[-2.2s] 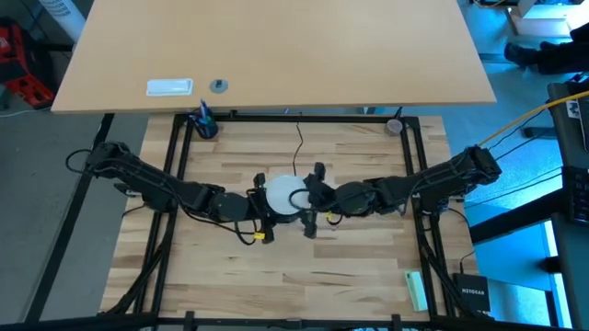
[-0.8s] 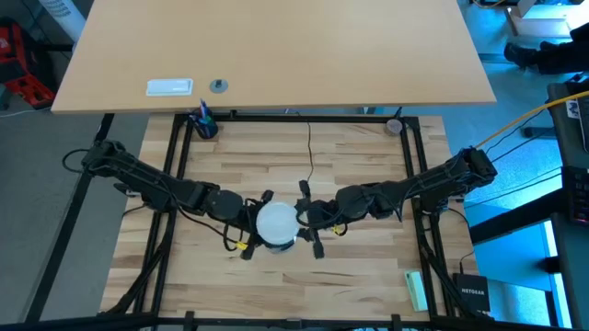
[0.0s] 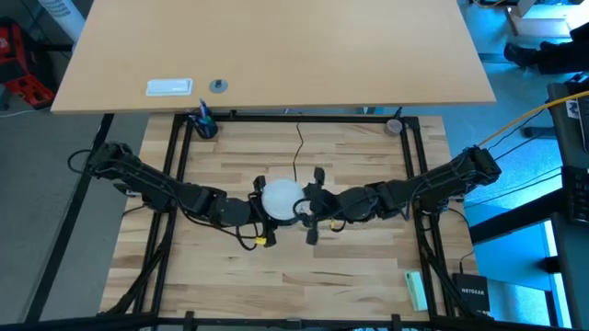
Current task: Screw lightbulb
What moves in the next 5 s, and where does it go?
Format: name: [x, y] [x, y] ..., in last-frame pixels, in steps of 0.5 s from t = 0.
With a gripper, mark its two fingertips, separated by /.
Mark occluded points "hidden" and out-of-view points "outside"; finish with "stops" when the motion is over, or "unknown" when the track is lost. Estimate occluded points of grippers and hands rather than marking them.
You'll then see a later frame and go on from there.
white lightbulb: [283, 200] [276, 233] [288, 234] [288, 201] [284, 197] [278, 219] [284, 227] [285, 213] [288, 198] stops
silver lamp base with cord: [285, 210] [281, 243] [283, 243] [287, 213] [286, 209] [284, 234] [283, 243] [286, 228] [287, 212] stops
robot's left gripper: [292, 202]/[295, 214] [291, 236]/[287, 248] [294, 236]/[289, 247] [297, 216]/[296, 228] [298, 201]/[300, 212] [293, 223]/[291, 235] [295, 235]/[291, 246] [295, 229]/[292, 241] [294, 193]/[298, 203] [294, 214]/[294, 226] [294, 239]/[289, 251]
robot's right gripper: [280, 207]/[283, 194] [297, 251]/[287, 220] [284, 256]/[275, 235] [278, 210]/[280, 198] [280, 200]/[283, 189] [302, 236]/[298, 204] [286, 253]/[277, 231] [281, 229]/[279, 217] [285, 190]/[290, 180] [299, 221]/[299, 193] [288, 251]/[280, 229]

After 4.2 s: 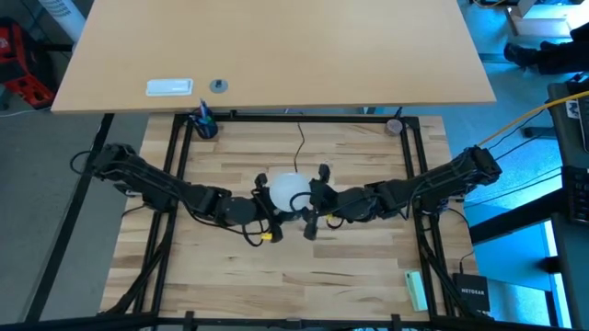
white lightbulb: [290, 193] [288, 197] [286, 200] [284, 204] [281, 212] [277, 220] [275, 217] [275, 200] [275, 197] [277, 210] [277, 218]
silver lamp base with cord: [288, 206] [287, 209] [286, 212] [285, 215] [284, 224] [283, 233] [282, 231] [280, 213] [279, 207] [281, 218] [281, 227]
robot's left gripper: [295, 197]/[299, 208] [294, 230]/[291, 242] [294, 239]/[289, 251] [295, 208]/[295, 220] [293, 192]/[298, 203] [292, 222]/[291, 235] [292, 232]/[288, 245] [292, 220]/[290, 232] [287, 193]/[291, 205] [289, 207]/[291, 219] [291, 219]/[290, 231]
robot's right gripper: [283, 199]/[287, 187] [307, 239]/[300, 212] [284, 254]/[276, 235] [279, 211]/[281, 199] [283, 193]/[288, 183] [301, 231]/[300, 198] [283, 248]/[278, 223] [278, 229]/[278, 217] [283, 191]/[284, 190] [286, 217]/[289, 203] [286, 238]/[285, 214]

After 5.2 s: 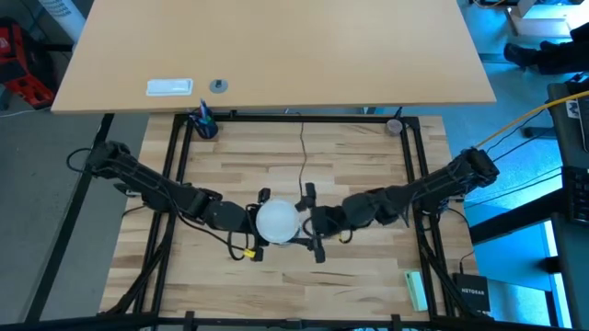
white lightbulb: [277, 222] [286, 222] [290, 207] [289, 197] stops
silver lamp base with cord: [281, 231] [283, 231] [286, 215] [286, 206] stops
robot's left gripper: [293, 220]/[292, 232] [293, 220]/[292, 232] [294, 196]/[298, 207] [290, 197]/[294, 209] [292, 198]/[296, 207] [287, 204]/[291, 213] [281, 207]/[286, 219] [257, 202]/[260, 215] [260, 192]/[263, 205] stops
robot's right gripper: [280, 242]/[278, 218] [279, 238]/[277, 225] [283, 194]/[288, 183] [297, 217]/[305, 187] [306, 215]/[314, 195] [304, 214]/[309, 199] [304, 215]/[308, 201] [305, 211]/[310, 197] [306, 185]/[313, 175] [300, 213]/[305, 201] [289, 213]/[295, 200]

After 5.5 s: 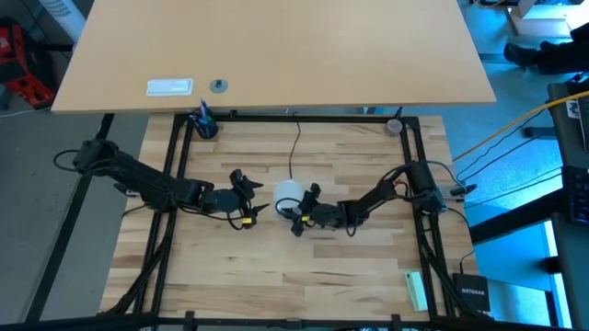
white lightbulb: [289, 196] [283, 212] [277, 228] [270, 233] [267, 217] [265, 204] [261, 214] [262, 224] [264, 234] [264, 224] [265, 208]
silver lamp base with cord: [288, 210] [280, 225] [271, 241] [267, 245] [269, 231] [269, 219] [265, 227] [263, 240] [261, 253] [264, 242] [268, 225]
robot's left gripper: [263, 186]/[269, 204] [266, 191]/[270, 209] [274, 215]/[272, 234] [273, 239]/[263, 257] [275, 228]/[272, 237] [271, 198]/[274, 207] [260, 210]/[260, 230] [268, 235]/[256, 255] [270, 241]/[260, 253] [274, 218]/[274, 227] [269, 197]/[274, 206]
robot's right gripper: [282, 208]/[288, 197] [283, 207]/[287, 198] [271, 241]/[271, 230] [263, 249]/[262, 238] [263, 237]/[265, 227] [268, 214]/[273, 205] [261, 233]/[264, 222] [260, 258]/[257, 247] [260, 258]/[257, 246] [260, 228]/[263, 218] [266, 211]/[272, 202]

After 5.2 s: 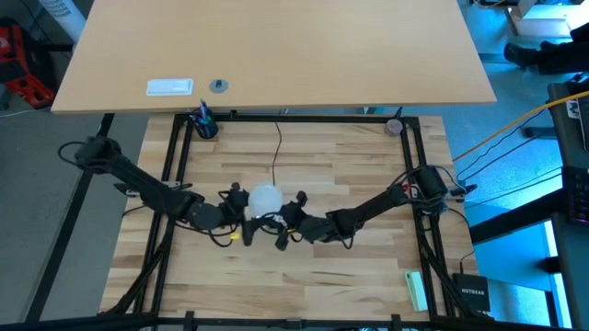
white lightbulb: [265, 201] [261, 224] [264, 234] [262, 217] [261, 199] [263, 204] [266, 207] [270, 209] [273, 207] [271, 222] [268, 234]
silver lamp base with cord: [270, 218] [261, 242] [261, 255] [265, 237] [270, 216] [268, 219] [267, 222] [266, 225] [268, 222] [265, 239] [264, 253]
robot's left gripper: [268, 201]/[273, 217] [258, 223]/[250, 244] [274, 234]/[264, 253] [273, 224]/[271, 234] [271, 198]/[275, 207] [257, 213]/[257, 234] [268, 237]/[256, 258] [271, 232]/[268, 242] [271, 204]/[275, 213] [259, 215]/[260, 234] [269, 229]/[262, 247]
robot's right gripper: [265, 215]/[271, 206] [260, 255]/[257, 243] [260, 256]/[258, 244] [259, 236]/[261, 225] [267, 211]/[273, 201] [261, 233]/[263, 221] [263, 255]/[261, 243] [262, 246]/[261, 233] [266, 214]/[271, 203] [261, 231]/[263, 219] [263, 255]/[260, 242]

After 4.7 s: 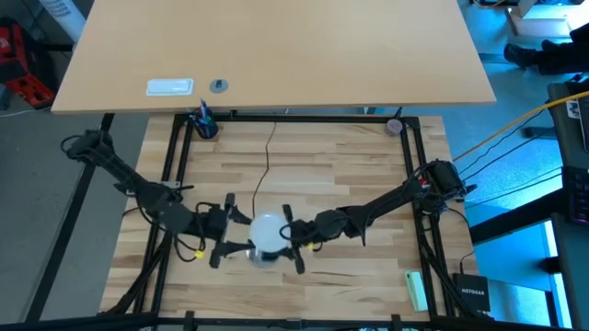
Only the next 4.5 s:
white lightbulb: [269, 233] [268, 235] [268, 229] [268, 202] [266, 207] [264, 232] [264, 225] [265, 196] [266, 218] [266, 234]
silver lamp base with cord: [263, 252] [264, 253] [265, 248] [268, 219] [269, 224] [264, 251] [266, 243] [272, 215] [268, 237] [264, 253]
robot's left gripper: [260, 225]/[256, 244] [272, 238]/[262, 255] [275, 238]/[269, 249] [271, 200]/[274, 208] [269, 205]/[274, 222] [269, 229]/[262, 248] [275, 233]/[271, 244] [273, 196]/[278, 204] [262, 212]/[264, 232] [269, 232]/[260, 252]
robot's right gripper: [262, 249]/[260, 237] [264, 255]/[261, 243] [263, 252]/[261, 240] [266, 214]/[271, 204] [266, 217]/[270, 206] [263, 253]/[260, 241] [262, 244]/[261, 232] [268, 212]/[273, 202] [264, 225]/[267, 214] [263, 254]/[261, 242]

